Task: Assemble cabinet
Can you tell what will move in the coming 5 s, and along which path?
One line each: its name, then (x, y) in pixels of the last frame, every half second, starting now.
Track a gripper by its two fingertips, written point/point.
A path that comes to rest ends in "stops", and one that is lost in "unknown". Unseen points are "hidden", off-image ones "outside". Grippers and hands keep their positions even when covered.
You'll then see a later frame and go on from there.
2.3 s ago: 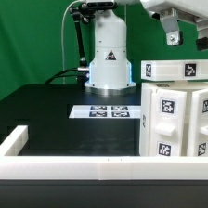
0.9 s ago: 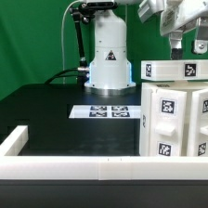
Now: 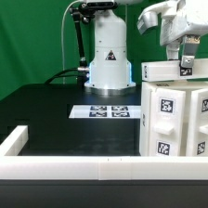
white cabinet top block: (180, 70) (179, 69) (179, 68) (179, 67) (181, 66) (183, 65) (181, 65) (179, 69) (178, 72) stops
white cabinet door with handle: (167, 124) (164, 124) (164, 124) (164, 124) (165, 124) (167, 124) (168, 124) (162, 124) (155, 124) stops
white cabinet door with handle: (202, 124) (200, 124) (200, 124) (201, 124) (202, 124) (204, 124) (204, 124) (200, 125) (196, 126) stops
gripper: (186, 67)/(173, 70) (182, 68)/(173, 69) (175, 68)/(180, 70) (169, 67)/(188, 70) (165, 67)/(193, 70) (166, 67)/(201, 67) (169, 69)/(201, 66) (178, 70)/(190, 66) (181, 68)/(189, 63) (182, 60)/(194, 52) (173, 56)/outside

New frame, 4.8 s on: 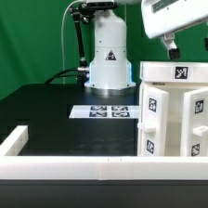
white cabinet door with handle: (196, 126) (196, 126) (196, 126) (196, 126) (196, 126) (196, 126) (196, 126) (195, 126) (194, 127) (193, 127) (190, 127)
gripper: (176, 59)/outside (171, 56)/outside (173, 53)/outside (180, 54)/(205, 51) (182, 59)/(189, 58) (175, 68)/(177, 66) (173, 70)/(176, 68) (169, 70)/(180, 68) (161, 71)/(189, 69) (161, 71)/(195, 69) (164, 71)/(196, 69)

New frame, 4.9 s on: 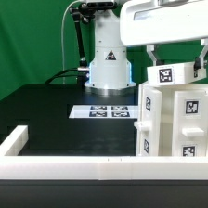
gripper: (162, 71)/(196, 69) (169, 71)/(193, 69) (178, 71)/(186, 70) (178, 63)/(193, 59) (177, 61)/(199, 56) (172, 57)/outside (167, 57)/outside (174, 58)/outside (182, 62)/(193, 58) (181, 66)/(171, 62) (172, 73)/(164, 67)

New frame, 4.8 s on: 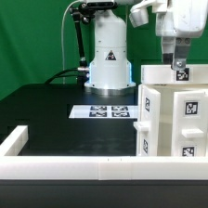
white cabinet top block: (178, 74) (177, 75) (176, 75) (175, 75) (176, 76) (174, 76) (172, 77) (175, 77) stops
white cabinet body: (175, 121) (174, 122) (174, 122) (173, 122) (173, 122) (171, 122) (171, 121) (173, 120) stops
white cabinet door with handle: (149, 124) (147, 125) (142, 125) (142, 126) (143, 126) (143, 126) (144, 125) (146, 124) stops
white cabinet door with handle: (189, 128) (188, 129) (188, 129) (188, 130) (188, 130) (186, 130) (186, 128) (188, 127) stops
gripper: (176, 70)/(167, 65) (169, 74)/(163, 68) (166, 73)/(164, 69) (157, 72)/(172, 69) (154, 72)/(182, 70) (155, 71)/(190, 71) (171, 72)/(197, 72) (185, 72)/(199, 72) (179, 64)/(202, 61) (176, 61)/outside (174, 58)/outside

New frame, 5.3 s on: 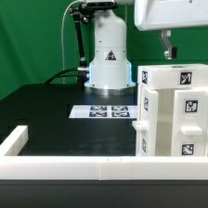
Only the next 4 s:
white cabinet door with handle: (148, 124) (148, 124) (148, 124) (148, 124) (148, 124) (147, 123) (145, 123) (141, 122) (140, 119)
white cabinet door with handle: (189, 127) (189, 127) (189, 127) (189, 127) (189, 127) (189, 127) (186, 128) (182, 128) (176, 127)
gripper: (175, 58)/outside (178, 58)/outside (187, 61)/(194, 58) (189, 66)/(169, 62) (184, 73)/(160, 67) (178, 73)/(163, 68) (169, 72)/(170, 68) (161, 71)/(176, 69) (159, 70)/(185, 68)

